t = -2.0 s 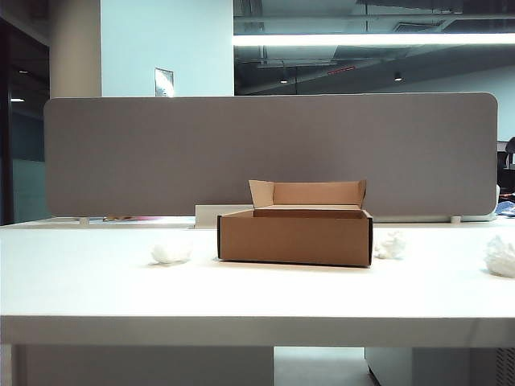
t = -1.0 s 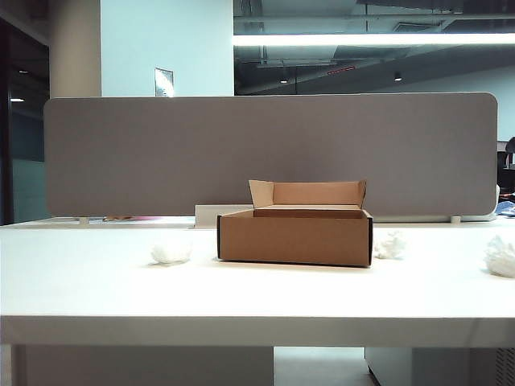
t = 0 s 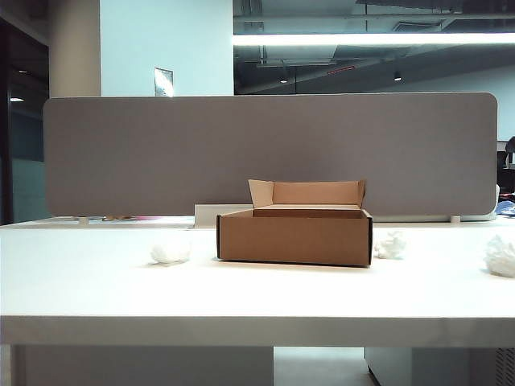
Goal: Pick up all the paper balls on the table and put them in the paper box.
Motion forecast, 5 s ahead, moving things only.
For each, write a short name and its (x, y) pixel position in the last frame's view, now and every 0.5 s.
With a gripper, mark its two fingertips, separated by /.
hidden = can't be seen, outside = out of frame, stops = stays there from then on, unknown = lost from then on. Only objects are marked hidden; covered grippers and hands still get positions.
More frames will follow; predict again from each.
white crumpled paper ball: (171, 252) (171, 252) (171, 252) (171, 252) (171, 252) (171, 252) (171, 252) (176, 235) (187, 188) (256, 156) (270, 188)
white crumpled paper ball: (503, 257) (503, 257) (503, 257) (503, 257) (503, 257) (503, 257) (503, 259) (489, 250) (441, 217) (362, 158) (331, 184)
robot's left gripper: outside outside (16, 93)/(16, 93) (79, 137)/(79, 137) (112, 168)/(135, 159) (143, 230)/(166, 224) (156, 253)/(179, 248) (171, 257)/(172, 257) (184, 203)/(184, 203) (255, 165)/(255, 165) (266, 197)/(269, 196)
robot's right gripper: outside outside outside (505, 186)/outside (483, 214)/outside (483, 241)/outside (483, 263)/outside (490, 268)/(497, 269) (444, 234)/(446, 234) (356, 164)/(358, 164) (322, 190)/(329, 192)

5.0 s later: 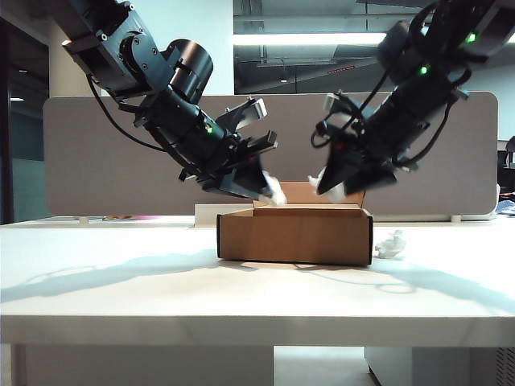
white crumpled paper ball: (329, 185) (332, 184) (332, 185) (314, 168) (295, 157) (280, 150) (299, 234) stops
white crumpled paper ball: (391, 245) (391, 245) (391, 245) (391, 245) (391, 245) (391, 245) (391, 245) (391, 245) (391, 245) (384, 232) (340, 156)
robot's left gripper: (263, 197)/(272, 195) (253, 187)/(288, 177) (250, 185)/(285, 175) (280, 174)/(311, 153) (281, 158)/(312, 139) (271, 162)/(301, 147) (266, 165)/(273, 162) (239, 182)/(244, 180) (231, 196)/(236, 195) (229, 200)/(234, 198) (227, 202)/(232, 200)
robot's right gripper: (317, 193)/(332, 197) (294, 162)/(332, 178) (296, 152)/(331, 169) (279, 119)/(310, 149) (270, 110)/(291, 136) (267, 101)/(282, 125) (279, 107)/(287, 121) (396, 171)/(396, 171) (375, 231)/(402, 234) (389, 241)/(390, 241) (338, 156)/(339, 156)

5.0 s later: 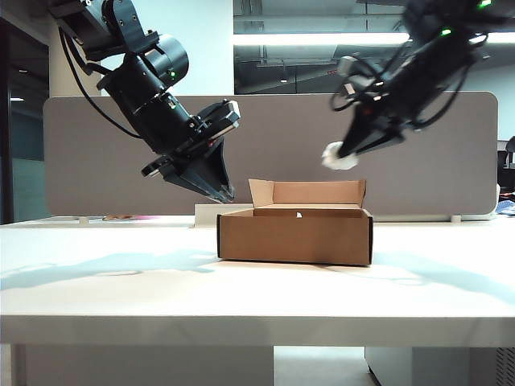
robot's left gripper: (227, 202)/(232, 199) (222, 200)/(228, 198) (175, 141)/(181, 139) (140, 74)/(146, 72) (129, 82)/(134, 80) (128, 85)/(133, 82) (127, 85)/(132, 82) (138, 74)/(143, 72) (139, 72)/(144, 70) (140, 72)/(145, 69) (127, 78)/(132, 76)
robot's right gripper: (340, 156)/(341, 156) (307, 187)/(346, 191) (362, 170)/(363, 170) (452, 163)/(452, 163) outside outside outside outside outside stops

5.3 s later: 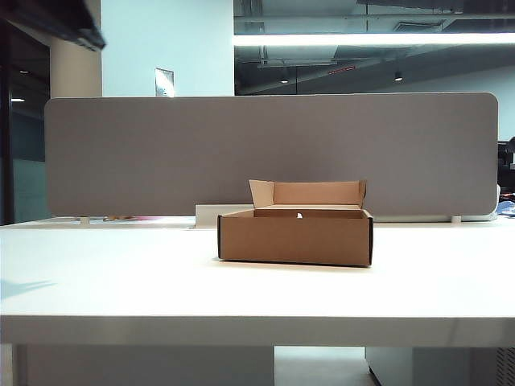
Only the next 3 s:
robot's left gripper: (92, 47)/(97, 45) (45, 61)/(50, 60) outside outside outside outside outside

